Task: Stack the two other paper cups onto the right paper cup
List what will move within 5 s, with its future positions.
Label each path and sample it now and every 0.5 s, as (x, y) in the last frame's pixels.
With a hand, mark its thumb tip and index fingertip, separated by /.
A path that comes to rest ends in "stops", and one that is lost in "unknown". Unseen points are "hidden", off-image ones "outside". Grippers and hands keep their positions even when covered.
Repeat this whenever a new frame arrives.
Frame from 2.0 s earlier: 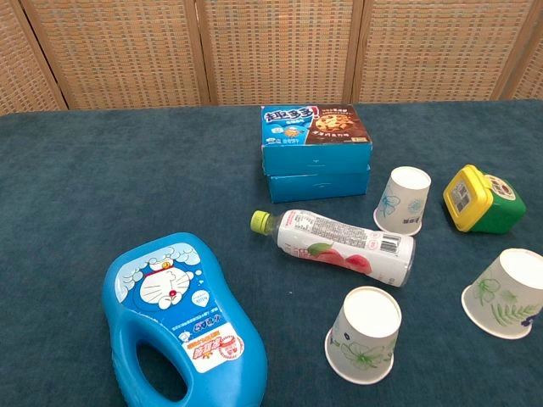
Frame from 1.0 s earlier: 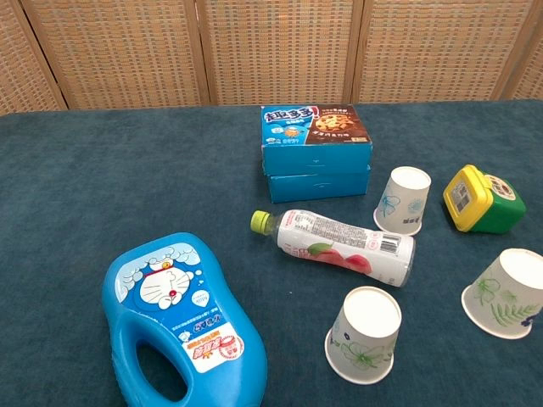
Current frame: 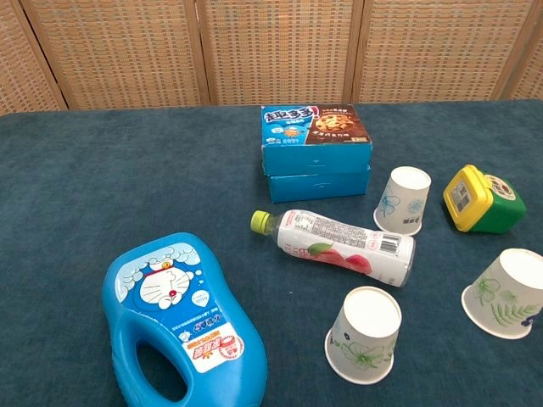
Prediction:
paper cup with green flower print: (363, 335) (363, 335) (363, 335) (363, 335) (363, 335) (363, 335) (363, 335) (364, 337) (366, 335) (383, 304) (426, 244)
black and silver robot hand: outside (541, 293)/(537, 187) (512, 305)/(448, 200) (454, 317)/(401, 223) (405, 334)/(361, 249) (388, 345)/(348, 265) (389, 354)/(351, 275) (383, 355)/(353, 284) (380, 352)/(357, 290) (397, 318)/(373, 259) (440, 254)/(413, 199)

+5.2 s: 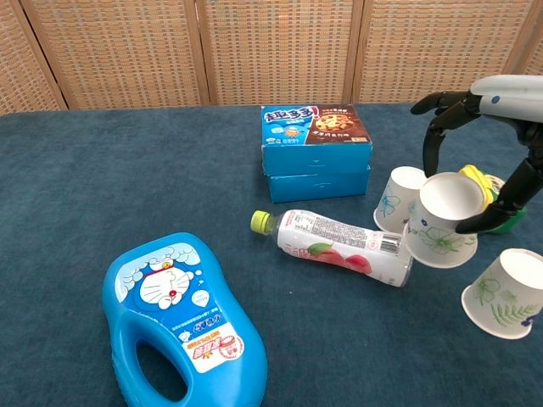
paper cup with green flower print: (444, 220) (476, 211) (507, 205) (529, 213) (532, 225) (535, 237) (525, 261) (508, 287) stops
black and silver robot hand: (457, 228)/(429, 176) (489, 218)/(462, 166) (520, 210)/(493, 159) (540, 217)/(518, 164) (541, 230)/(527, 175) (541, 243)/(531, 188) (541, 243)/(521, 175) (532, 220)/(495, 141) (472, 179)/(442, 121) (425, 188)/(402, 139) (419, 198)/(399, 153)

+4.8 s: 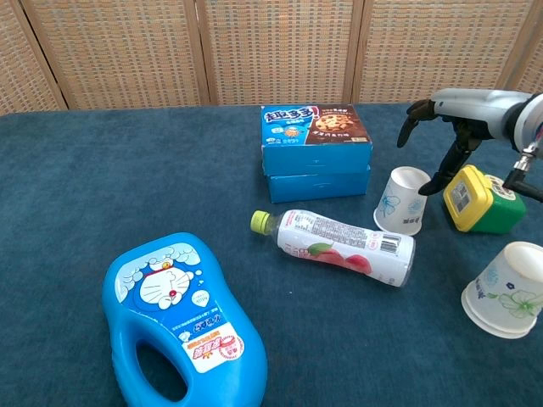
paper cup with blue flower print: (402, 202) (402, 202) (403, 204) (401, 205) (414, 153) (496, 131) (528, 169) (541, 198) (541, 219) (530, 248) (516, 274)
black and silver robot hand: (420, 192)/(400, 146) (417, 203)/(400, 161) (415, 205)/(403, 170) (411, 208)/(400, 171) (425, 154)/(411, 114) (512, 131)/(495, 85) outside outside outside (541, 264)/(531, 197) (541, 253)/(526, 175)

